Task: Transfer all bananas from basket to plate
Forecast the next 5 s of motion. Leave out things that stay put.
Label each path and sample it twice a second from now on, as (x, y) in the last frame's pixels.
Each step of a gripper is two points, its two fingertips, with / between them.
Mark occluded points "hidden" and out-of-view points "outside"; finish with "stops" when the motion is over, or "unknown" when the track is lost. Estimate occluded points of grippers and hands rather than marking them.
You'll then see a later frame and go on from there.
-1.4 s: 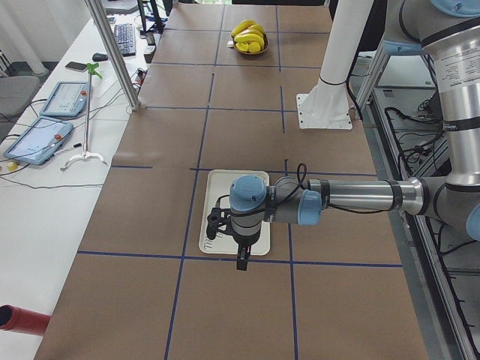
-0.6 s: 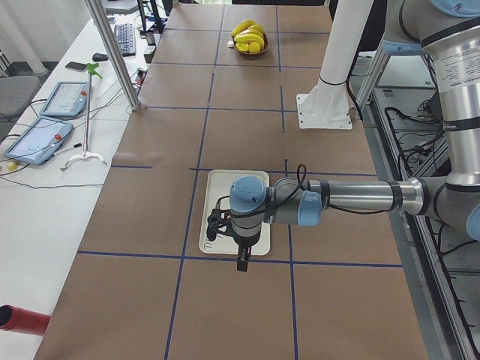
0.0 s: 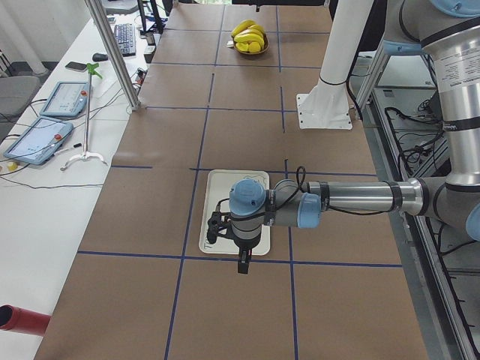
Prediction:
yellow banana: (242, 26) (242, 26) (242, 26) (241, 26) (241, 26) (240, 25) (238, 23) (233, 20) (227, 19) (222, 30) (222, 41)
robot's left gripper: (245, 269)/(249, 242) (245, 269)/(249, 242) (245, 269)/(249, 242) (245, 269)/(249, 242) (245, 270)/(249, 243) (245, 270)/(249, 243) (244, 269)/(248, 242) (236, 257)/(243, 232) (201, 232)/(213, 210) (199, 212)/(211, 191) (206, 181)/(212, 161)
robot's right gripper: (256, 11)/(250, 5) (253, 19)/(246, 13) (253, 23)/(247, 18) (253, 26)/(247, 21) (251, 27)/(246, 23) (250, 27)/(246, 24) (248, 23)/(246, 21) (242, 19)/(239, 17) (236, 19)/(233, 18) (231, 31)/(228, 29) (231, 46)/(229, 44)

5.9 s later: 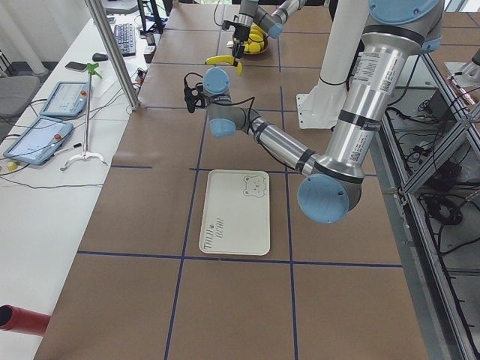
yellow banana: (224, 61) hidden hidden hidden hidden (238, 78) (238, 79) (238, 82) (237, 90) (236, 100) (245, 131)
robot's left gripper: (214, 118)/(210, 98) (225, 94)/(219, 75) (230, 85)/(223, 66) (233, 83)/(226, 64) (232, 85)/(226, 69) (231, 87)/(227, 74) (231, 86)/(228, 77) (231, 85)/(229, 79) (231, 87)/(228, 81) (226, 104)/(224, 98) (235, 130)/(233, 125)
robot's right gripper: (233, 66)/(232, 65) (236, 74)/(234, 74) (237, 80)/(236, 80) (240, 83)/(238, 83) (244, 85)/(242, 85) (247, 86)/(245, 86) (247, 86)/(245, 86) (247, 85)/(245, 85) (249, 78)/(245, 78) (246, 63)/(243, 61) (242, 53)/(240, 47)

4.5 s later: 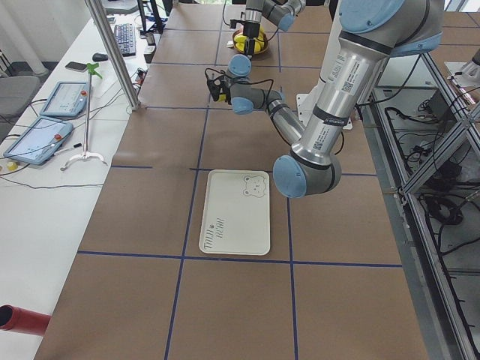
yellow banana: (235, 97) (244, 128) (248, 160) (243, 193) (240, 213) (239, 223) (234, 228) (230, 232) stops
robot's left gripper: (227, 102)/(224, 96) (234, 128)/(232, 122) (239, 163)/(237, 158) (232, 202)/(231, 195) (231, 221)/(227, 215) (229, 231)/(225, 225) (220, 239)/(216, 233) (211, 244)/(202, 225) (204, 209)/(197, 187) (205, 198)/(200, 176) (206, 197)/(201, 175)
robot's right gripper: (246, 64)/(244, 62) (242, 54)/(240, 48) (242, 38)/(237, 30) (245, 25)/(239, 19) (245, 25)/(239, 18) (245, 25)/(239, 18) (245, 25)/(239, 18) (245, 24)/(239, 17) (250, 20)/(245, 13) (253, 20)/(249, 13) (255, 32)/(253, 26)

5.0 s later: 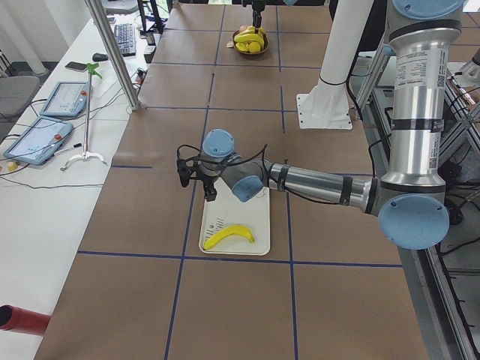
yellow banana: (250, 38) (250, 38) (250, 38) (250, 39) (250, 39) (249, 38) (248, 35) (248, 43) (248, 53) (248, 62) (246, 69)
robot's left gripper: (206, 197)/(201, 175) (207, 197)/(202, 176) (208, 197)/(202, 176) (208, 198)/(203, 177) (209, 199)/(203, 177) (209, 199)/(204, 177) (209, 194)/(205, 172) (205, 168)/(204, 146) (211, 128)/(207, 108) (214, 99)/(211, 78) (222, 86)/(218, 65)
robot's right gripper: (255, 32)/(253, 26) (257, 39)/(255, 32) (257, 42)/(255, 35) (257, 43)/(256, 38) (257, 43)/(256, 39) (256, 42)/(255, 39) (256, 38)/(254, 36) (250, 43)/(249, 41) (253, 54)/(252, 54) (256, 71)/(255, 71) (254, 83)/(253, 83)

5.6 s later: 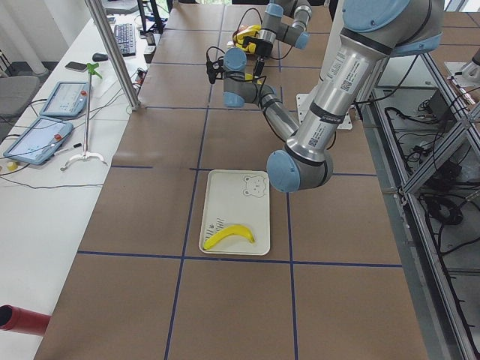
yellow banana: (244, 77) (244, 77) (244, 77) (244, 77) (244, 78) (245, 83) (245, 92) (242, 112) (239, 135) (236, 162) (233, 190)
robot's left gripper: (231, 86)/(227, 67) (232, 86)/(229, 70) (233, 85)/(231, 71) (235, 83)/(233, 72) (237, 82)/(236, 75) (238, 84)/(237, 77) (237, 95)/(235, 88) (231, 109)/(228, 103) (228, 140)/(225, 134) (225, 170)/(221, 165) (222, 200)/(217, 194)
robot's right gripper: (252, 85)/(251, 85) (252, 85)/(251, 85) (252, 85)/(251, 85) (252, 85)/(251, 85) (251, 84)/(250, 84) (253, 79)/(250, 81) (255, 74)/(253, 76) (251, 63)/(250, 62) (247, 56)/(247, 52) (250, 47)/(248, 41) (250, 44)/(247, 38)

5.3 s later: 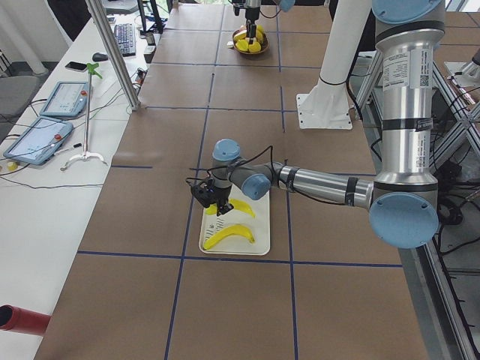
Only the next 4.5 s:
yellow banana: (232, 206) (229, 213) (226, 219) stops
robot's left gripper: (219, 216)/(214, 210) (217, 227)/(212, 222) (221, 230)/(208, 214) (221, 194)/(209, 176) (236, 166)/(229, 148) (238, 158)/(232, 140) stops
robot's right gripper: (250, 44)/(247, 37) (249, 44)/(246, 38) (249, 44)/(246, 37) (250, 40)/(247, 33) (256, 32)/(252, 24) (256, 31)/(253, 23) (255, 32)/(254, 24) (257, 35)/(256, 26) (258, 37)/(256, 29) (258, 39)/(256, 32)

